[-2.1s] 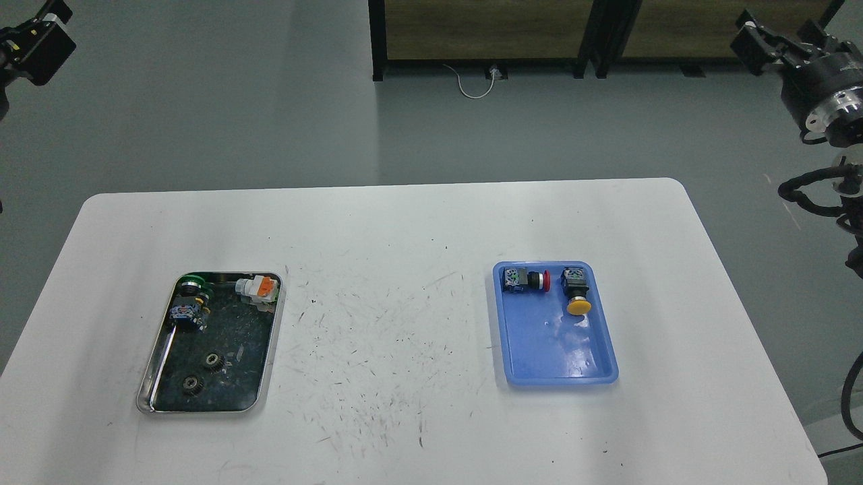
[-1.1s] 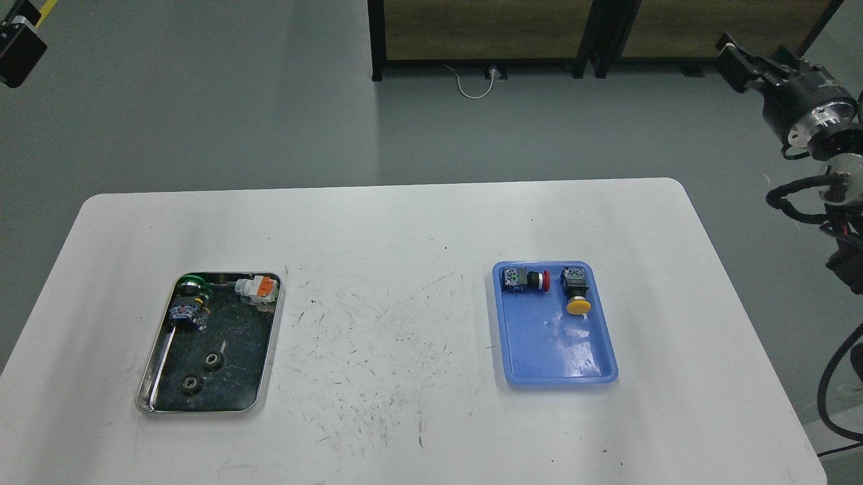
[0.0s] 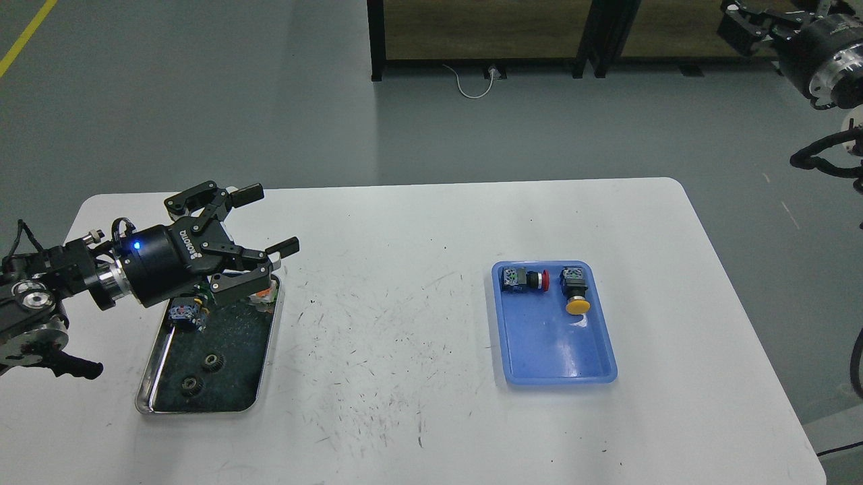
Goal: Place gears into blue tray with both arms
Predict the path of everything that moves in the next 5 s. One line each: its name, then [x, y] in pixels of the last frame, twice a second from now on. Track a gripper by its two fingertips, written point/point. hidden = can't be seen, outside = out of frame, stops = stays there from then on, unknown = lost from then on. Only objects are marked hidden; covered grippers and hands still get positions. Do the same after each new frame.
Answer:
robot's left gripper: [287, 193]/[287, 237] [305, 296]/[299, 334] [294, 305]/[286, 341] [265, 326]/[252, 361] [236, 325]/[221, 360] [245, 332]/[229, 366] [234, 335]/[218, 367] [236, 344]/[223, 369] [232, 343]/[220, 367] [223, 351]/[211, 372] [225, 357]/[217, 370]
robot's right gripper: outside/[768, 18] outside/[771, 26] outside/[781, 25] outside/[783, 23] outside/[784, 20] stops

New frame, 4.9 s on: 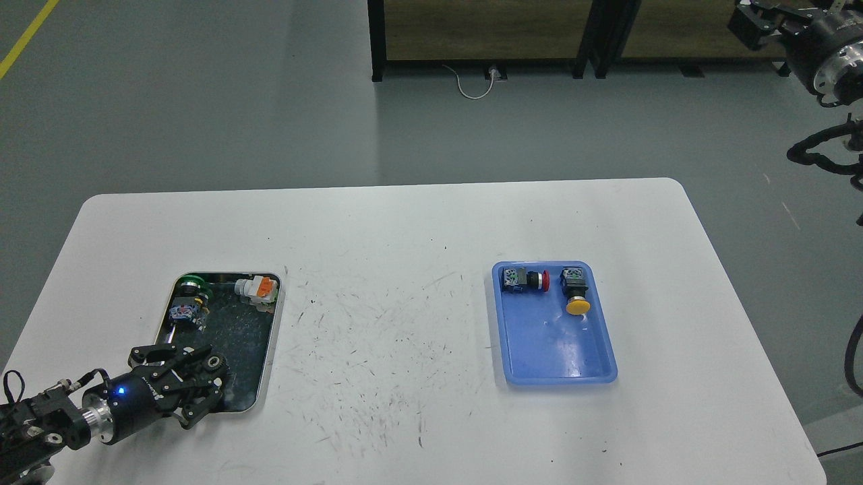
small black gear: [214, 362] [214, 358] [237, 340] [320, 350] [408, 405] stops
robot's left gripper: [225, 356]/[217, 370] [221, 353]/[215, 364] [242, 333]/[237, 344] [332, 341]/[326, 351] [418, 404]/[410, 413] [418, 392]/[407, 403] [422, 389]/[401, 410] [328, 333]/[306, 363] [174, 240]/[166, 281] [115, 155]/[124, 203] [125, 134]/[135, 182]
robot's right gripper: outside/[785, 16] outside/[786, 16] outside/[787, 24] outside/[774, 41] outside/[760, 48] outside/[758, 49] outside/[749, 50] outside/[711, 40] [576, 8]/[570, 66] [458, 118]/[471, 166] [424, 242]/[446, 282]

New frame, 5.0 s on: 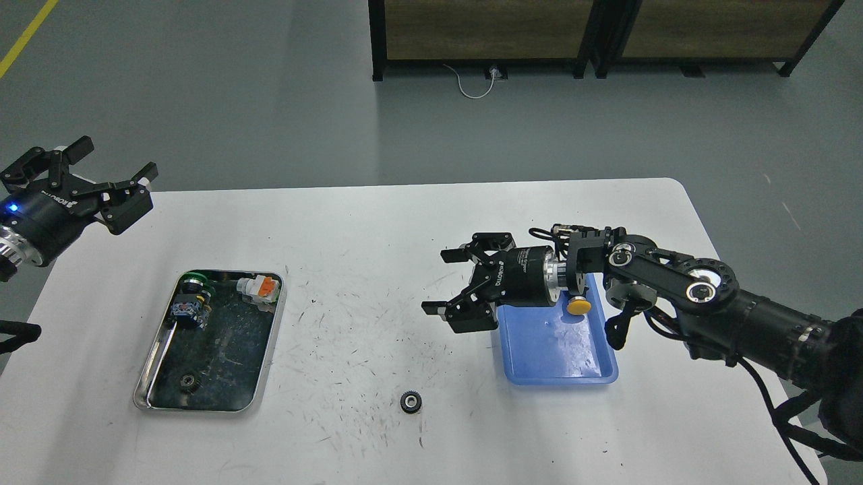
small black gear: [410, 401] [410, 401] [410, 401] [410, 401] [410, 401] [410, 401] [410, 401] [410, 401] [411, 400] [422, 371] [465, 331]
robot's left gripper: [127, 134]/[137, 182] [160, 128]/[170, 175] [174, 117]/[182, 164] [170, 103]/[179, 151] [171, 97]/[180, 146] [170, 93]/[179, 142] [170, 91]/[179, 140] [170, 91]/[179, 140] [170, 88]/[179, 137] [166, 92]/[174, 141] [167, 100]/[174, 148]
robot's right gripper: [424, 247]/[447, 286] [421, 308]/[451, 340] [402, 342]/[438, 366] [392, 358]/[432, 378] [385, 367]/[423, 383] [391, 378]/[423, 390] [389, 376]/[419, 387] [390, 376]/[413, 384] [392, 385]/[406, 389] [401, 365]/[411, 369] [463, 288]/[472, 295]

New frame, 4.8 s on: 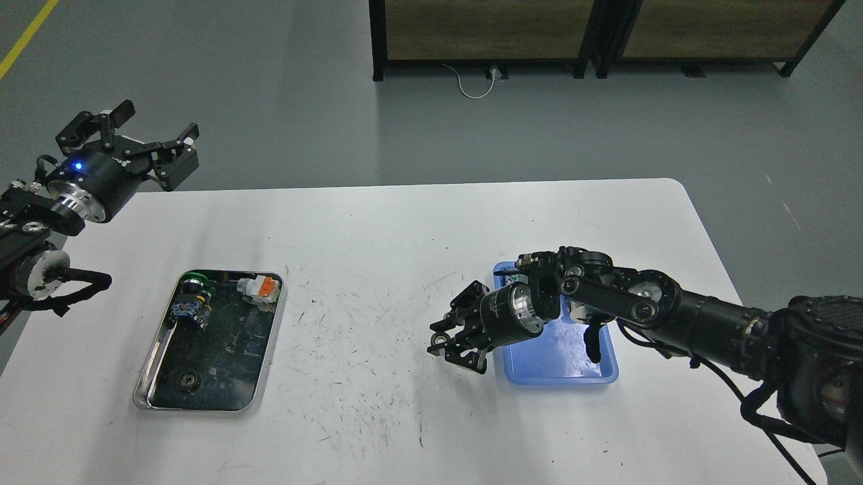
small black gear: [440, 339] [506, 317] [538, 323] [542, 333] stops
robot's left gripper: [166, 97]/[174, 145] [167, 102]/[174, 150] [164, 100]/[171, 148] [165, 101]/[171, 149] [165, 102]/[171, 151] [182, 148]/[184, 191] [196, 209]/[192, 250] [263, 290]/[249, 324] [239, 330]/[219, 360] [218, 348]/[199, 373] [207, 366]/[188, 388]
robot's right gripper: [429, 315]/[439, 320] [507, 280]/[516, 287] [529, 306]/[539, 314] [525, 299]/[545, 318] [508, 202]/[527, 236] [567, 89]/[568, 139] [588, 80]/[586, 131] [616, 60]/[609, 113] [621, 54]/[613, 109] stops

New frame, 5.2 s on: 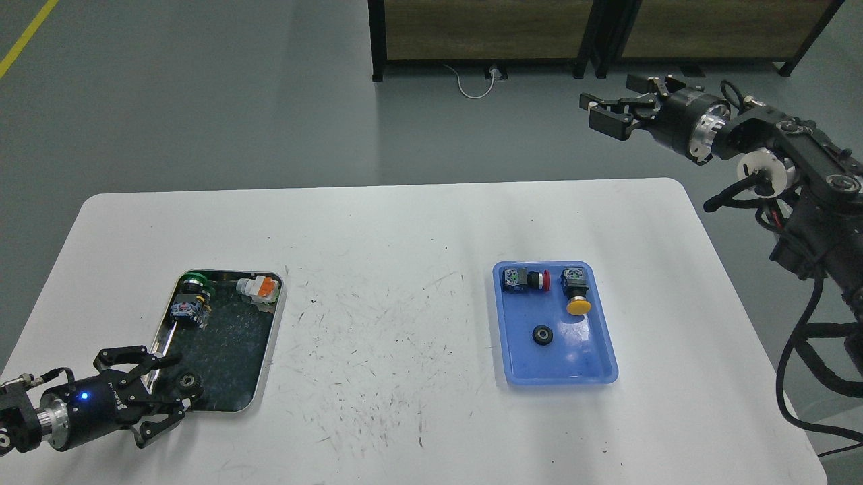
small black gear: [189, 383] [189, 383] [189, 383] [189, 383] [189, 383] [193, 384] [195, 382] [213, 353] [284, 353] [364, 383] [390, 405]
robot's left gripper: [201, 367]/[182, 389] [202, 366]/[183, 388] [201, 367]/[181, 388] [202, 369]/[183, 388] [201, 374]/[186, 389] [202, 375]/[192, 385] [203, 375]/[194, 384] [218, 346]/[210, 355] [290, 347]/[283, 354] [374, 377]/[366, 383] [404, 404]/[394, 409]
robot's right gripper: [623, 48]/[615, 103] [622, 46]/[614, 101] [625, 46]/[617, 101] [626, 47]/[618, 102] [629, 46]/[622, 101] [631, 46]/[623, 101] [632, 45]/[624, 100] [639, 51]/[632, 105] [643, 59]/[636, 113] [646, 69]/[640, 122] [649, 73]/[642, 125]

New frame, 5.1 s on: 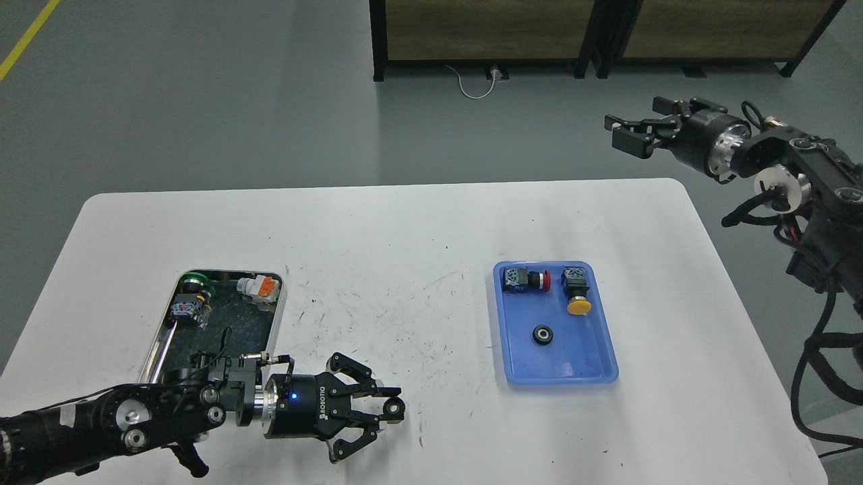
small black gear: [394, 408] [398, 405] [401, 403] [401, 404] [401, 404] [401, 404] [401, 404] [401, 404] [401, 404] [402, 397] [406, 387]
robot's left gripper: [405, 406]/[396, 411] [405, 405]/[392, 412] [375, 357]/[352, 382] [225, 247]/[210, 281] [198, 194]/[188, 230] [211, 189]/[201, 225] [218, 183]/[208, 219] stops
robot's right gripper: [648, 73]/[642, 126] [646, 74]/[641, 127] [628, 74]/[624, 128] [509, 124]/[520, 174] [426, 213]/[453, 251] [387, 312]/[424, 336] [371, 352]/[410, 372] [369, 363]/[405, 379] [373, 379]/[393, 386] [379, 375]/[393, 380] [386, 354]/[400, 360]

